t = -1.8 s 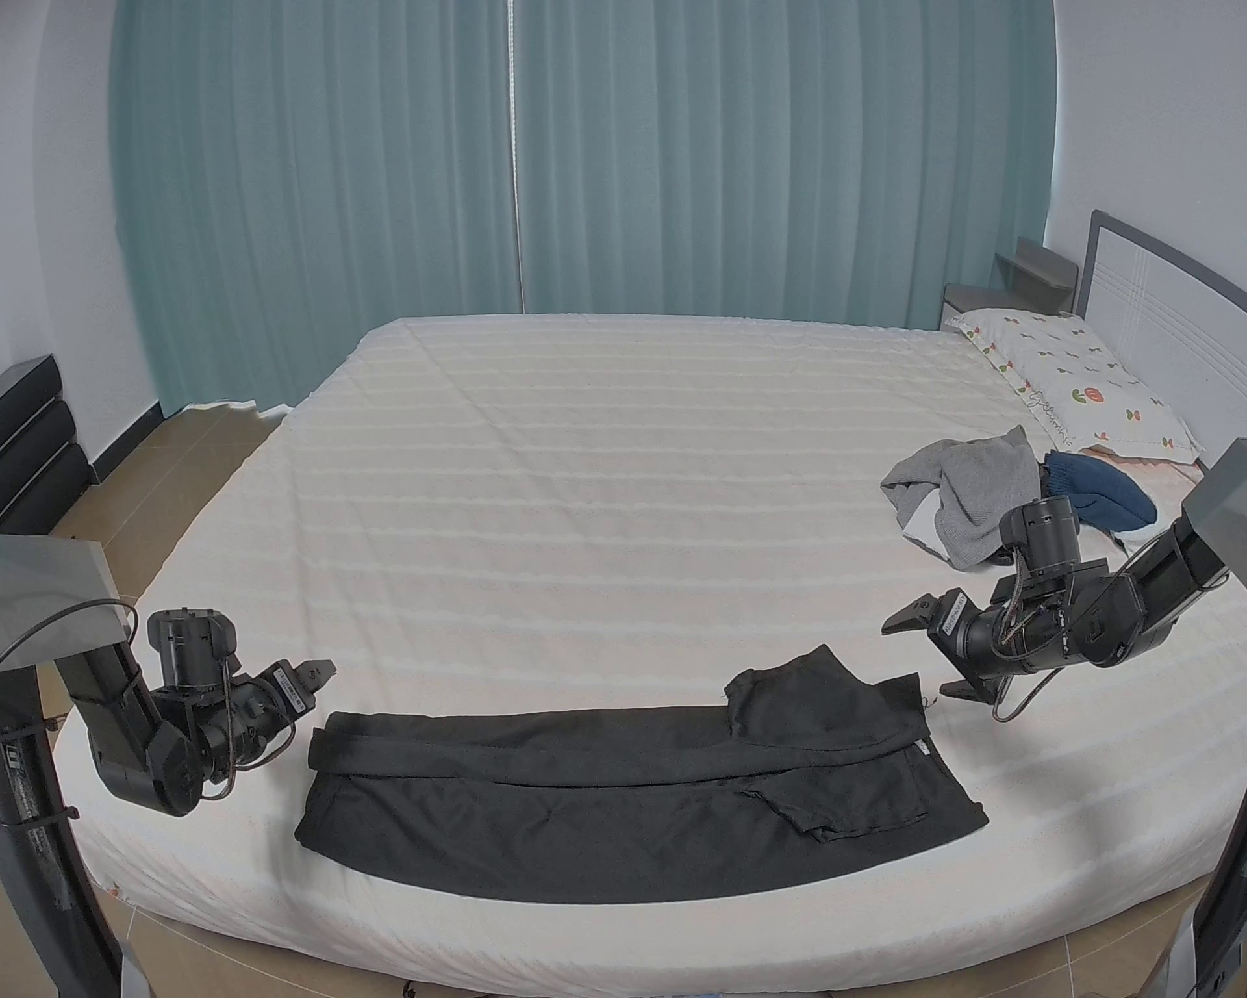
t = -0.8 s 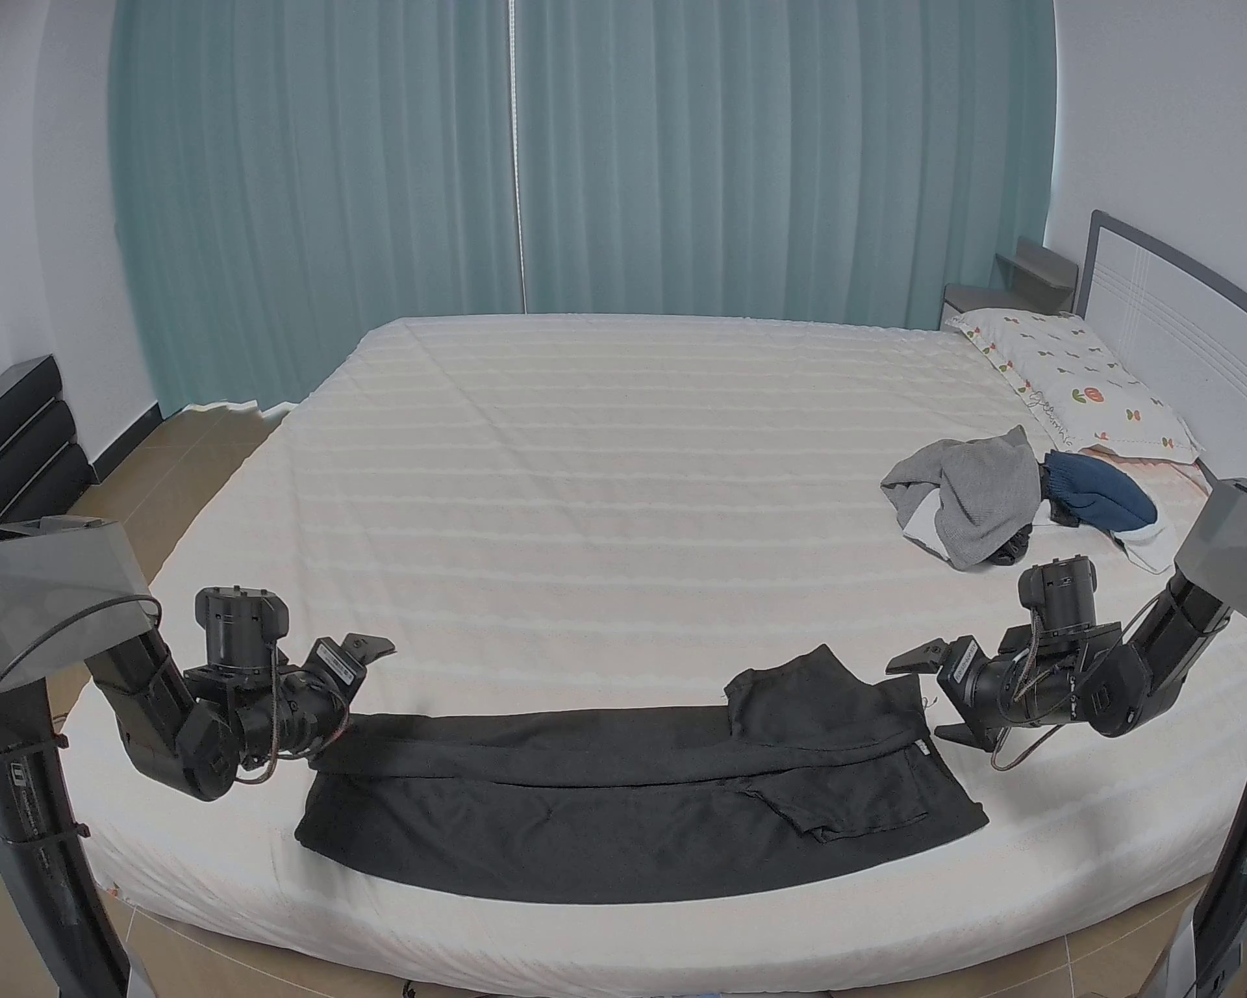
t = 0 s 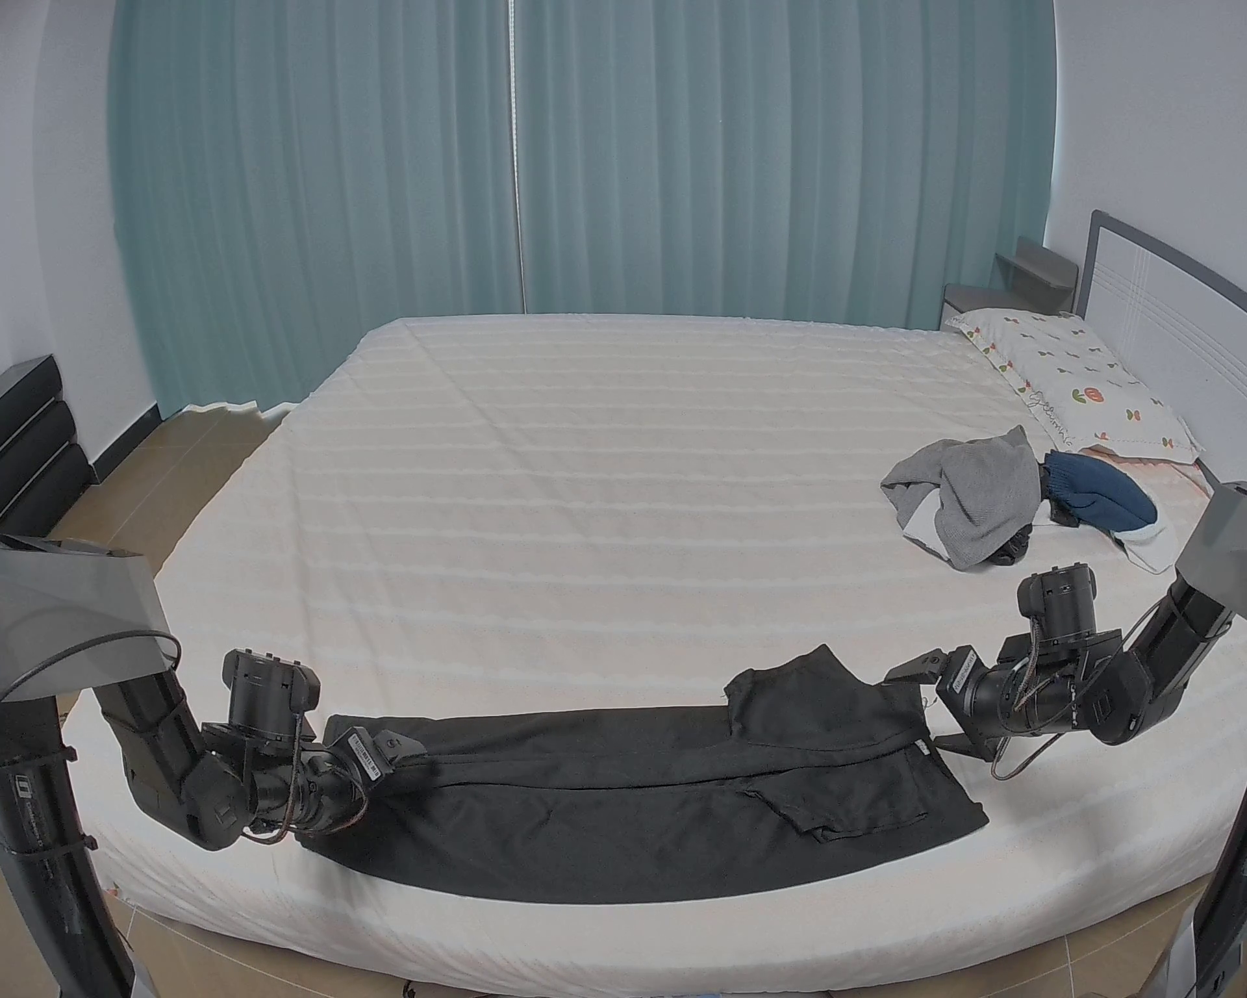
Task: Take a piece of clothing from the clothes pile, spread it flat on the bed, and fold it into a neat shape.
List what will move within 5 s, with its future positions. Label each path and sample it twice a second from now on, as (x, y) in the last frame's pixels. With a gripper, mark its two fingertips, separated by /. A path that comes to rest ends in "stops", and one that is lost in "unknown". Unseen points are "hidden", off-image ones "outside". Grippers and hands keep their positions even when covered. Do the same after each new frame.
black shirt: (647, 789) (647, 789) (647, 789) (647, 789) (647, 789) (646, 788) (644, 788) (641, 785) (637, 782) (618, 747) (643, 778)
robot's left gripper: (357, 803)/(418, 752) (317, 742)/(371, 678) (310, 747)/(366, 687) (296, 764)/(357, 710) (329, 754)/(336, 748) (315, 717)/(318, 714) (309, 691)/(312, 687) (309, 687)/(312, 683) (309, 662)/(312, 658) (288, 598)/(290, 594) (299, 700)/(303, 698)
robot's right gripper: (890, 671)/(937, 731) (890, 670)/(936, 731) (882, 663)/(927, 727) (877, 664)/(923, 730) (853, 677)/(901, 743) (836, 687)/(886, 755) (841, 694)/(894, 760) (852, 702)/(883, 744) (870, 703)/(873, 707) (882, 627)/(884, 632) (881, 688)/(883, 692)

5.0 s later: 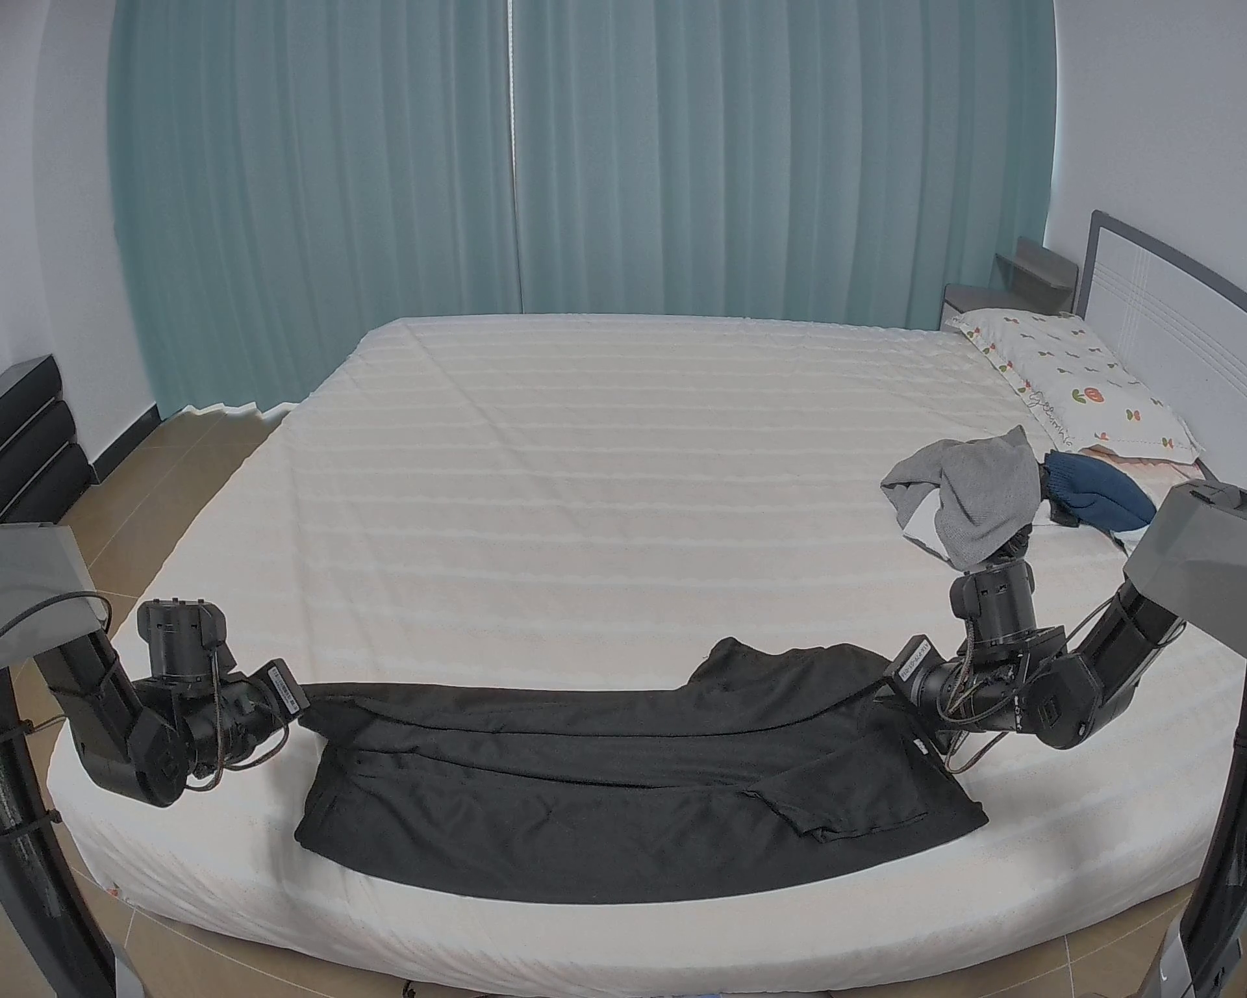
black shirt: (643, 778) (643, 778) (643, 778) (643, 777) (641, 773) (633, 759) (629, 750) (626, 742) (628, 741) (631, 752) (635, 771)
robot's left gripper: (299, 700)/(303, 698) (300, 707)/(304, 704) (300, 705)/(303, 703) (301, 704)/(304, 702) (295, 691)/(298, 688) (286, 633)/(289, 630) (294, 608)/(296, 605) (301, 595)/(303, 592) (314, 603)/(317, 601) (321, 629)/(323, 627) (311, 690)/(314, 689)
robot's right gripper: (881, 688)/(883, 692) (851, 624)/(891, 673) (834, 577)/(890, 616) (830, 623)/(867, 642) (863, 623)/(866, 625) (887, 585)/(889, 587) (893, 564)/(895, 567) (905, 570)/(907, 572) (902, 561)/(905, 564) (902, 593)/(904, 596) (924, 661)/(927, 663)

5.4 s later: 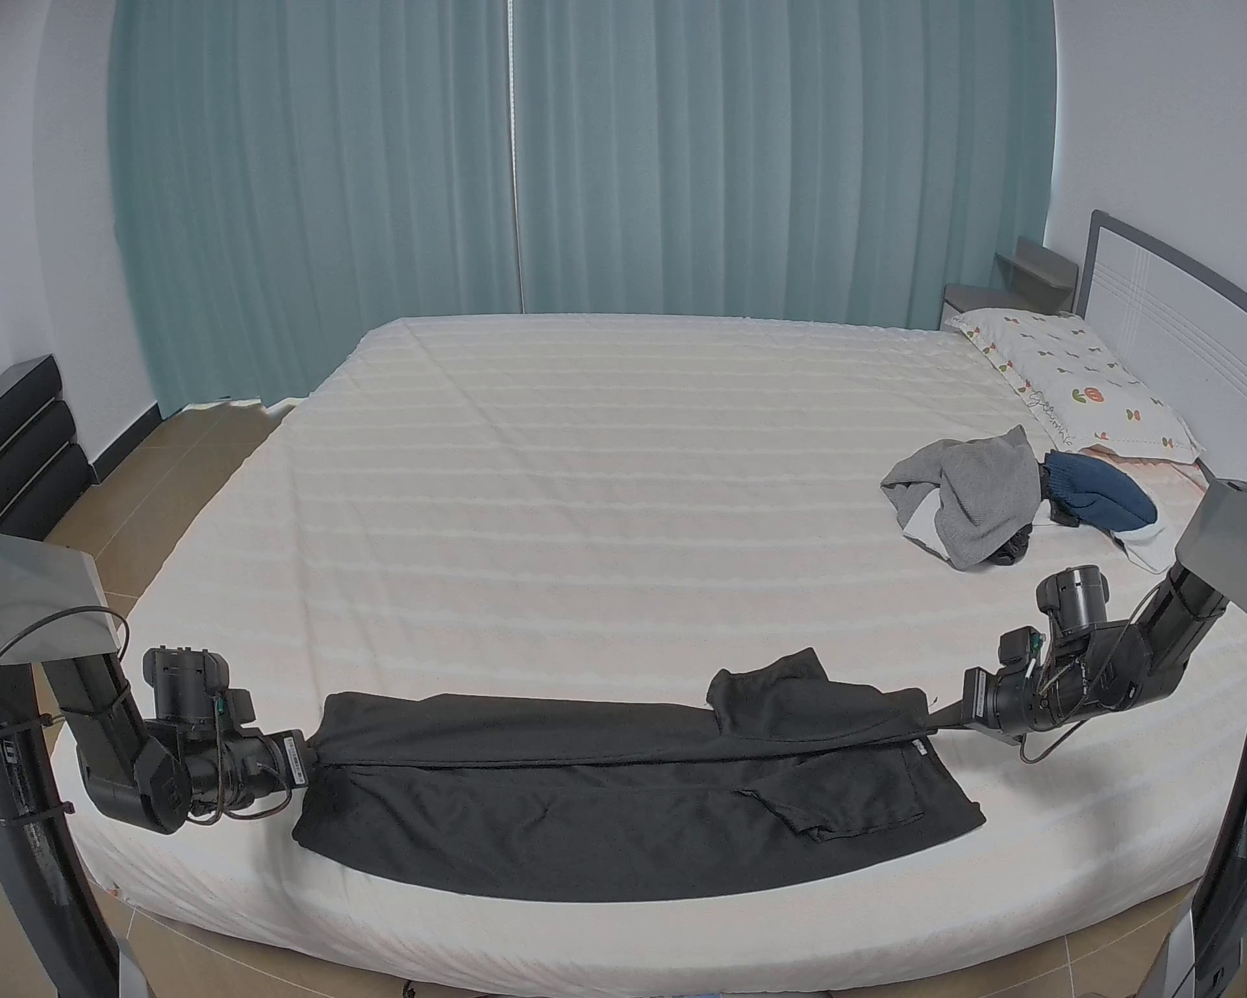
robot's left gripper: (308, 762)/(312, 761) (296, 789)/(324, 785) (256, 746)/(323, 724) (307, 710)/(362, 662) (331, 721)/(354, 702) (325, 716)/(328, 713) (325, 718)/(329, 715) (302, 740)/(355, 693) (297, 754)/(348, 703) stops
robot's right gripper: (933, 717)/(935, 718) (925, 726)/(947, 733) (918, 649)/(967, 689) (878, 641)/(926, 687) (900, 660)/(947, 708) (895, 674)/(924, 705) (921, 670)/(924, 674) (898, 628)/(940, 677) (834, 654)/(886, 680) (814, 677)/(867, 697) (848, 683)/(851, 684)

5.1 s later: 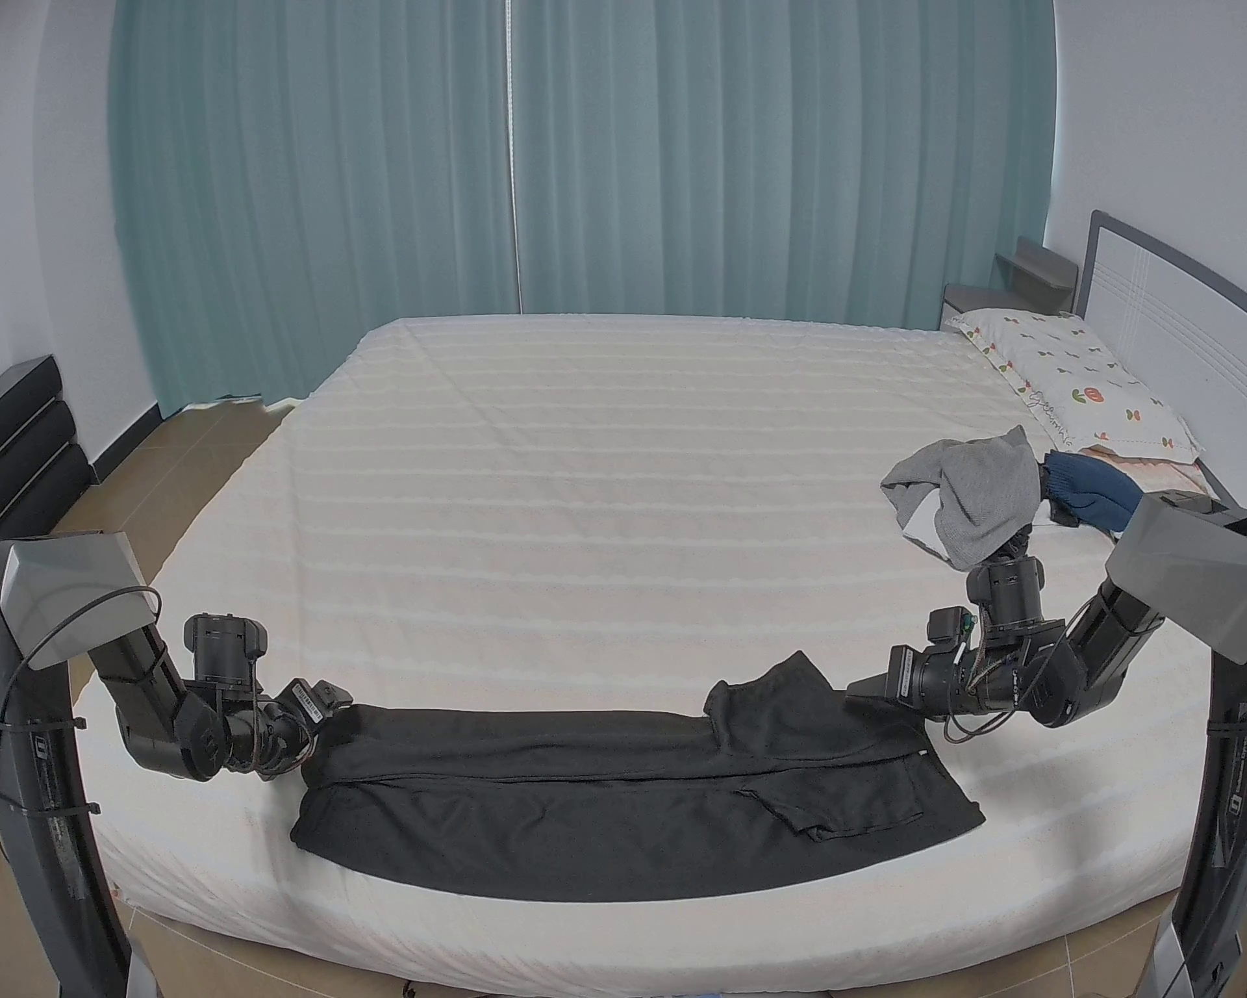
black shirt: (641, 789) (641, 789) (641, 789) (641, 789) (639, 792) (637, 795) (637, 795) (637, 795) (636, 783) (633, 763) (633, 760)
robot's left gripper: (296, 758)/(348, 707) (296, 758)/(348, 707) (297, 758)/(349, 708) (297, 759)/(349, 708) (296, 758)/(348, 708) (296, 758)/(348, 707) (296, 758)/(348, 707) (297, 757)/(348, 706) (285, 750)/(336, 698) (296, 786)/(338, 725) (295, 787)/(335, 725)
robot's right gripper: (852, 680)/(855, 681) (829, 668)/(879, 690) (821, 662)/(873, 685) (844, 689)/(848, 691) (873, 713)/(876, 714) (885, 736)/(887, 737) (887, 734)/(895, 736) (877, 691)/(925, 739) (860, 756)/(912, 819) (830, 732)/(881, 794) (810, 737)/(860, 801)

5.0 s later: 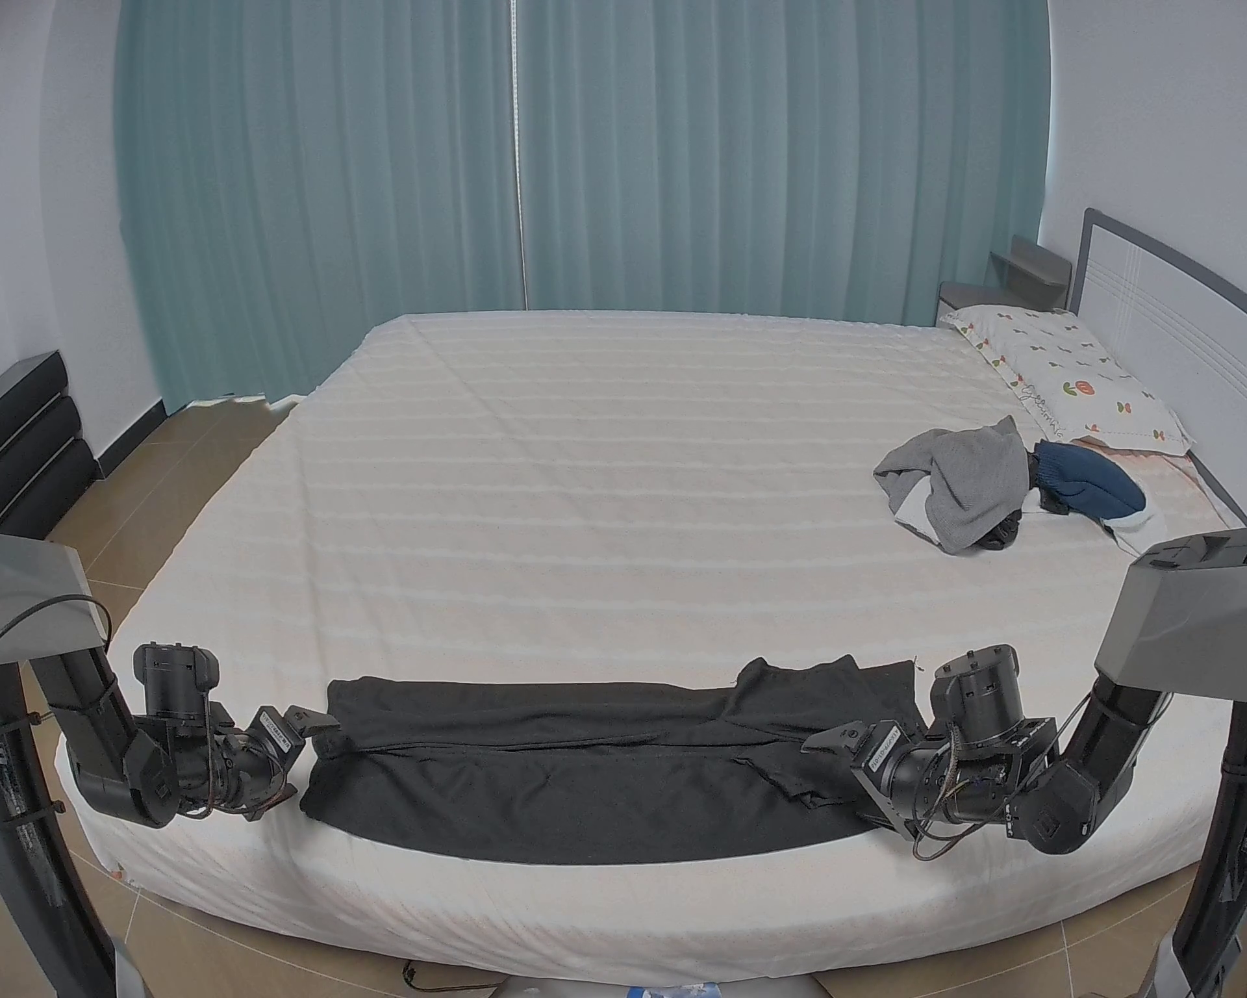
robot's left gripper: (295, 787)/(335, 725) (294, 785)/(334, 723) (293, 787)/(334, 726) (293, 788)/(334, 726) (293, 788)/(334, 726) (292, 782)/(331, 720) (294, 803)/(341, 748) (309, 819)/(361, 769) (325, 802)/(328, 799) (314, 819)/(318, 817) (271, 832)/(333, 795)
robot's right gripper: (810, 737)/(860, 801) (813, 744)/(860, 801) (843, 775)/(846, 779) (849, 806)/(852, 809) (832, 787)/(878, 829) (816, 704)/(870, 767) (845, 696)/(887, 765) (863, 699)/(898, 771) (864, 705)/(900, 776) stops

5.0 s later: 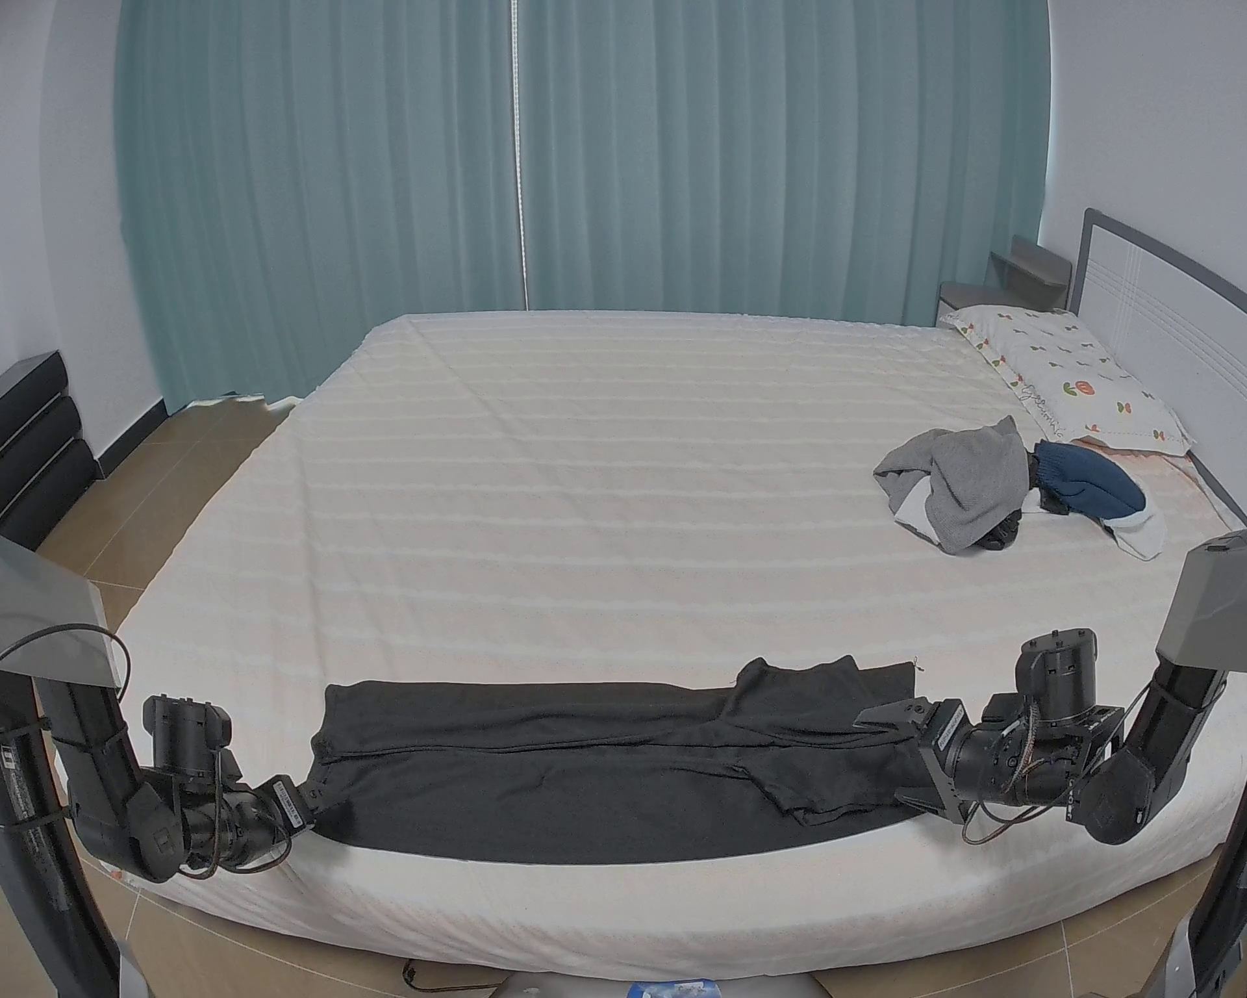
robot's left gripper: (271, 832)/(333, 795) (266, 762)/(320, 705) (336, 764)/(388, 697) (349, 765)/(402, 701) (347, 740)/(350, 736) (345, 727)/(348, 724) (301, 746)/(359, 688) (303, 692)/(354, 632) (319, 695)/(370, 641) (330, 677)/(332, 674) (321, 665)/(324, 662)

